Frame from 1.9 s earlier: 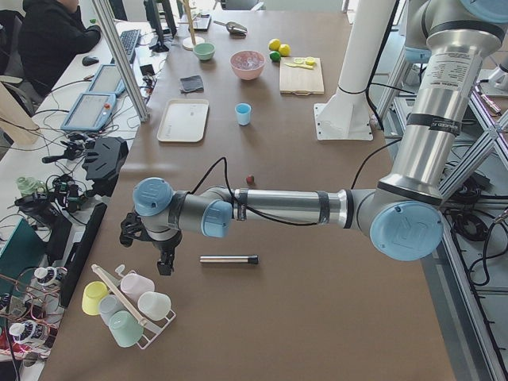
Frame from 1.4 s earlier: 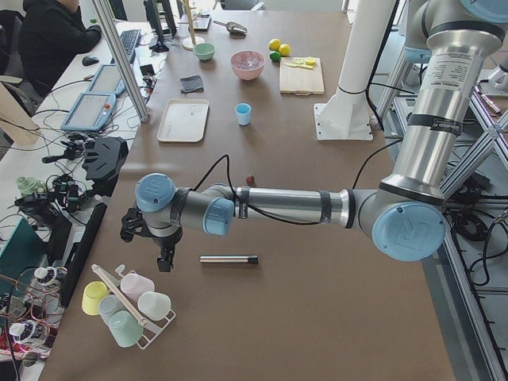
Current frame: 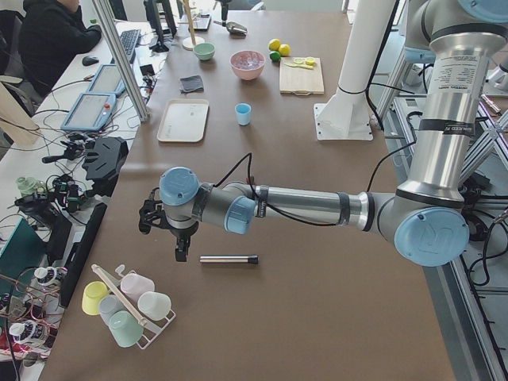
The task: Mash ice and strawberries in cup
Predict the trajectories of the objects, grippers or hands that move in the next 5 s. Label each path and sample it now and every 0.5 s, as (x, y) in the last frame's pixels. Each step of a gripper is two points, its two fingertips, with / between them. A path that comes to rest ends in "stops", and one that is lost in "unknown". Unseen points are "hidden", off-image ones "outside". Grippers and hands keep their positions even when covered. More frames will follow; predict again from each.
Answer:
robot's left gripper: (185, 256)/(189, 228) (185, 254)/(189, 226) (187, 251)/(191, 223) (190, 246)/(195, 219) (195, 245)/(199, 218) (196, 246)/(201, 218) (196, 247)/(201, 219) (196, 247)/(201, 219) (196, 246)/(200, 218) stops
robot's right gripper: (223, 25)/(224, 18) (234, 44)/(235, 35) (244, 55)/(243, 47) (251, 60)/(248, 52) (251, 62)/(249, 56) (251, 62)/(249, 57) (250, 61)/(249, 58) (246, 59)/(245, 57) (239, 70)/(239, 68) (241, 99)/(241, 96) (242, 107)/(242, 104)

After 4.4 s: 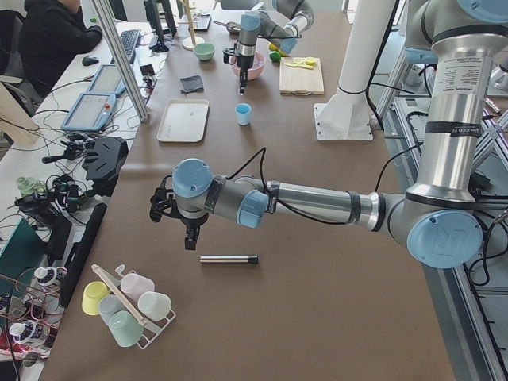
robot's right gripper: (241, 92)/(241, 90) (242, 106)/(241, 104) (244, 103)/(243, 97) (244, 74)/(243, 65) (248, 61)/(245, 50) (252, 62)/(247, 51) (253, 62)/(249, 55) (255, 63)/(252, 58) (256, 64)/(253, 59) (256, 64)/(254, 61) (249, 59)/(247, 56)

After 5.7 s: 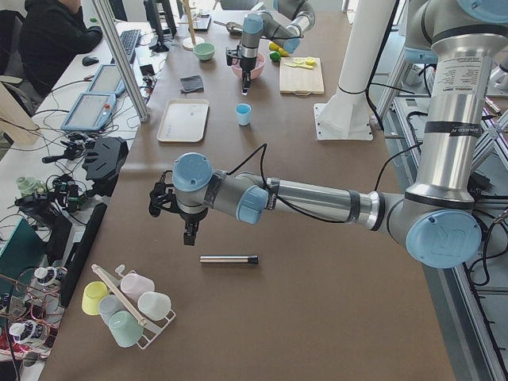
robot's left gripper: (192, 239)/(197, 212) (192, 239)/(197, 212) (192, 240)/(197, 212) (193, 240)/(198, 212) (194, 242)/(199, 214) (194, 241)/(199, 214) (194, 240)/(199, 212) (194, 238)/(199, 211) (196, 234)/(201, 207) (197, 231)/(202, 204) (196, 227)/(201, 199)
robot's right gripper: (243, 90)/(243, 87) (248, 108)/(247, 105) (244, 107)/(244, 101) (241, 93)/(241, 83) (243, 66)/(244, 55) (244, 61)/(245, 49) (243, 57)/(238, 46) (248, 60)/(240, 51) (249, 65)/(240, 57) stops

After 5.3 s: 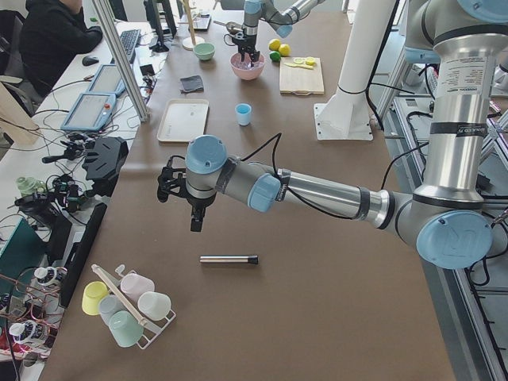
robot's right gripper: (251, 67)/(242, 62) (249, 67)/(245, 65) (249, 67)/(246, 65) (249, 68)/(245, 66) (248, 69)/(243, 67) (246, 68)/(243, 66) (243, 65)/(241, 64) (240, 70)/(238, 69) (243, 92)/(242, 90) (242, 105)/(241, 103) (242, 107)/(240, 105)

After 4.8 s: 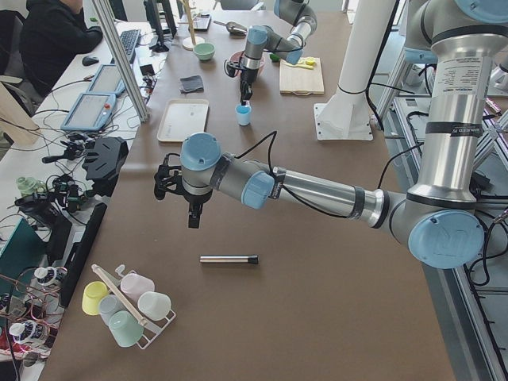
robot's left gripper: (195, 223)/(198, 196) (195, 223)/(199, 196) (194, 213)/(198, 187) (192, 174)/(199, 153) (194, 167)/(200, 149) (203, 167)/(209, 150) (212, 174)/(218, 157) (224, 180)/(229, 163) (237, 178)/(241, 162) (243, 180)/(247, 165) (246, 183)/(250, 168)
robot's right gripper: (243, 107)/(242, 104) (240, 108)/(238, 102) (228, 83)/(227, 74) (219, 34)/(220, 27) (230, 11)/(231, 4) (247, 11)/(249, 5) (255, 8)/(257, 3) (256, 7)/(258, 1) (261, 7)/(261, 1) stops

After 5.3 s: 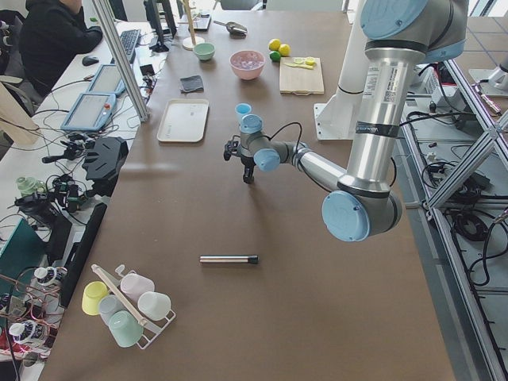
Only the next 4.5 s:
robot's left gripper: (248, 184)/(252, 170) (250, 180)/(252, 175) (247, 163)/(248, 157) (246, 123)/(246, 118) (247, 107)/(247, 102) (244, 104)/(243, 99) (245, 113)/(243, 99) (232, 149)/(232, 134) (215, 207)/(219, 189) (217, 256)/(221, 235)

